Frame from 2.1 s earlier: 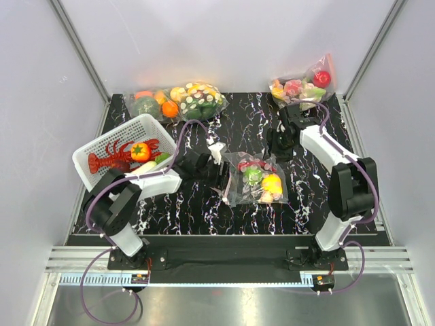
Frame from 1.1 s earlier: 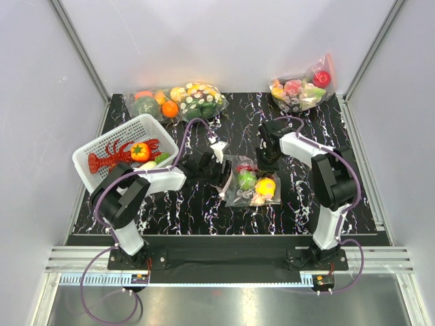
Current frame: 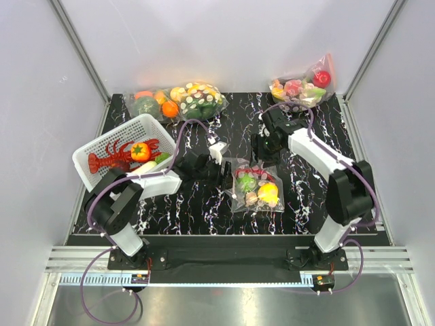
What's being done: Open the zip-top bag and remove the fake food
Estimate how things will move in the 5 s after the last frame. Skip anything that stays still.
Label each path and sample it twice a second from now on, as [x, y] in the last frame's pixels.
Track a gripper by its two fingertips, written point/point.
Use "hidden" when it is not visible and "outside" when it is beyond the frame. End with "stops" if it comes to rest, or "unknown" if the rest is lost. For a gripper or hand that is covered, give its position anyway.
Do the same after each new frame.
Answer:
clear dotted zip-top bag: [255, 185] [255, 185] [255, 185] [256, 185] [261, 181] [263, 182] [263, 184] stops
round green toy vegetable: [247, 183] [247, 183] [248, 183] [250, 182] [256, 180] [260, 181] [260, 180] [256, 178] [254, 178] [254, 177] [251, 182]
red toy chili pepper: [253, 173] [253, 173] [256, 173] [258, 172] [261, 171] [263, 171] [264, 172] [263, 170] [262, 169] [264, 168] [263, 173]
small beige toy garlic: [251, 198] [251, 198] [252, 198] [254, 196] [263, 194] [266, 197] [265, 199] [265, 200] stops
yellow toy pear: [268, 194] [268, 194] [269, 194] [271, 193] [278, 188] [281, 190] [281, 192] stops
robot's left gripper: [225, 180]/[236, 185] [224, 180]/[236, 185] [226, 176]/[238, 180] [226, 175]/[237, 180] [227, 171]/[239, 175] [226, 171]/[239, 176] [227, 173]/[239, 177] [231, 178]/[243, 183] [232, 179]/[244, 185] stops
robot's right gripper: [251, 166]/[263, 167] [233, 174]/[244, 172] [231, 187]/[241, 184] [237, 182]/[237, 182] [237, 175]/[237, 175] [232, 170]/[240, 169] [257, 161]/[263, 161] [268, 179]/[271, 179] [266, 179]/[272, 180] [264, 163]/[271, 163] [258, 173]/[263, 173]

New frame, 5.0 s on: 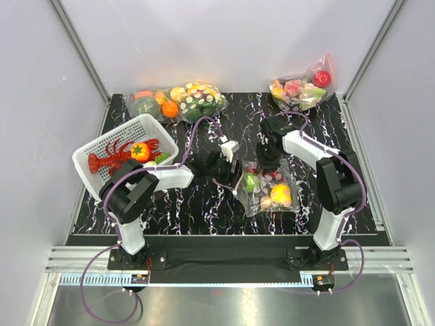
round green toy vegetable: [251, 182] [250, 186] [249, 188] [249, 188] [249, 190] [243, 194] [238, 197] [235, 195] [235, 194] [229, 182] [189, 157]
robot's left gripper: [235, 179]/[246, 184] [236, 180]/[249, 186] [238, 181]/[252, 188] [236, 179]/[251, 187] [235, 179]/[250, 188] [235, 179]/[250, 187] [233, 180]/[248, 189] [228, 184]/[243, 196] [231, 190]/[242, 200] [229, 181]/[241, 191] [181, 158]/[197, 164]
robot's right gripper: [257, 174]/[263, 174] [251, 177]/[251, 177] [248, 178]/[248, 178] [256, 170]/[267, 171] [251, 181]/[262, 182] [251, 182]/[253, 183] [257, 189]/[257, 189] stops

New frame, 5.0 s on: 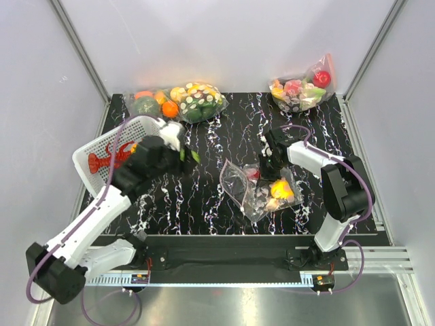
clear dotted zip-top bag: [259, 190] [258, 188] [256, 187] [255, 186] [254, 185] [252, 184] [249, 183] [247, 182] [252, 181] [255, 182] [256, 181]
round green toy vegetable: [190, 158] [151, 134] [145, 130] [144, 134] stops
red toy chili pepper: [262, 175] [262, 174] [261, 173] [260, 172] [260, 172] [255, 173] [253, 177] [252, 177] [253, 177] stops
small beige toy garlic: [272, 204] [271, 202] [269, 202] [267, 201] [266, 200] [262, 199] [257, 197] [251, 195] stops
yellow toy pear: [281, 190] [281, 189] [279, 189] [278, 188] [277, 188] [274, 189] [270, 188] [265, 187] [266, 186] [268, 186] [270, 185]
robot's left gripper: [181, 158]/[197, 164] [143, 133]/[159, 131] [132, 126]/[152, 123] [130, 127]/[152, 123] [193, 144]/[207, 149] [217, 166]/[225, 170] [222, 173]/[230, 177] [228, 178]/[236, 183] [235, 185]/[246, 191] [234, 185]/[245, 191] [236, 185]/[240, 187]
robot's right gripper: [258, 186]/[258, 186] [257, 183]/[257, 183] [255, 181]/[255, 181] [254, 179]/[254, 179] [255, 179]/[255, 179] [251, 177]/[251, 177] [250, 174]/[250, 174] [245, 172]/[245, 172] [245, 172]/[245, 172] [252, 169]/[259, 172] [257, 167]/[263, 169]

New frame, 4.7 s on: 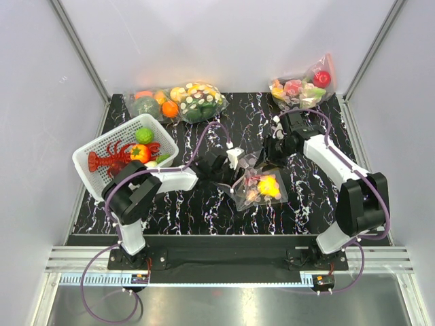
clear dotted zip-top bag: [255, 182] [256, 181] [256, 181] [254, 182] [253, 182] [251, 179] [249, 178] [248, 179] stops
red toy chili pepper: [254, 178] [256, 177] [256, 175] [252, 176] [248, 178] [234, 174] [198, 167] [148, 152] [126, 145] [125, 147] [126, 149]
robot's left gripper: [234, 185]/[245, 191] [237, 186]/[239, 187] [237, 185]/[237, 185] [233, 187]/[233, 187] [231, 188]/[231, 188] [217, 185]/[218, 185] [185, 184]/[186, 185] [144, 172]/[145, 172] [120, 154]/[120, 154] [102, 160]/[123, 153] [132, 146]/[152, 146]
robot's right gripper: [255, 167]/[262, 170] [257, 167]/[263, 169] [264, 168]/[275, 172] [269, 177]/[284, 182] [271, 179]/[275, 180] [275, 180]/[275, 180] [277, 180]/[277, 180] [277, 179]/[277, 179] stops

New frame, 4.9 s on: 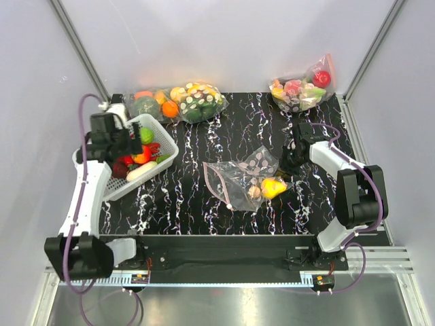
clear dotted zip-top bag: [246, 181] [246, 181] [249, 182] [253, 184] [253, 190] [255, 192] [256, 193] [256, 192] [256, 191] [250, 186] [248, 183]
small beige toy garlic: [254, 192] [254, 192] [254, 192] [255, 194] [255, 197] [254, 198] [253, 198] [251, 198] [241, 197] [218, 191] [175, 169]
yellow toy pear: [273, 188] [273, 188] [272, 187] [272, 190] [273, 196] [270, 198] [270, 198] [269, 198] [269, 197] [270, 195] [271, 192]
robot's left gripper: [119, 148]/[140, 146] [195, 166]/[206, 172] [213, 182]/[219, 187] [219, 189]/[232, 197] [234, 196]/[246, 205] [238, 196]/[252, 207] [244, 193]/[257, 205] [249, 197]/[253, 201] [240, 196]/[245, 200] [217, 191]/[222, 196] [170, 169]/[177, 170]
robot's right gripper: [275, 177]/[275, 177] [274, 177]/[274, 177] [274, 176]/[274, 176] [274, 180]/[274, 180] [273, 188]/[273, 188] [269, 190]/[269, 190] [268, 190]/[268, 190] [268, 190]/[268, 190] [268, 190]/[268, 190] [272, 188]/[272, 188] [273, 184]/[273, 184]

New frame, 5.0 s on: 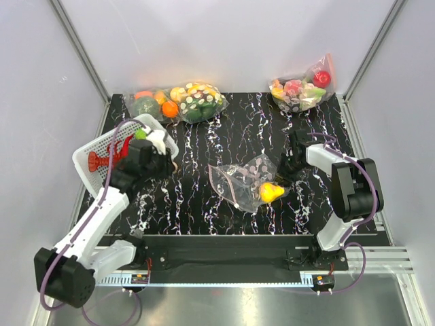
small beige toy garlic: [172, 167] hidden [160, 160] hidden [160, 160] stops
robot's left gripper: [167, 167]/[174, 168] [152, 147]/[158, 147] [148, 149]/[163, 149] [186, 158]/[196, 162] [210, 176]/[219, 181] [223, 187]/[231, 192] [231, 193]/[241, 199] [231, 193]/[240, 199] [230, 193]/[239, 198] [234, 192]/[244, 198] [246, 194]/[256, 200]
robot's right gripper: [273, 184]/[273, 184] [273, 183]/[273, 183] [273, 183]/[273, 183] [272, 183]/[272, 183] [270, 181]/[270, 181] [269, 180]/[269, 180] [265, 181]/[265, 181] [268, 172]/[280, 179] [272, 184]/[285, 193] [276, 191]/[276, 191] [269, 188]/[269, 188]

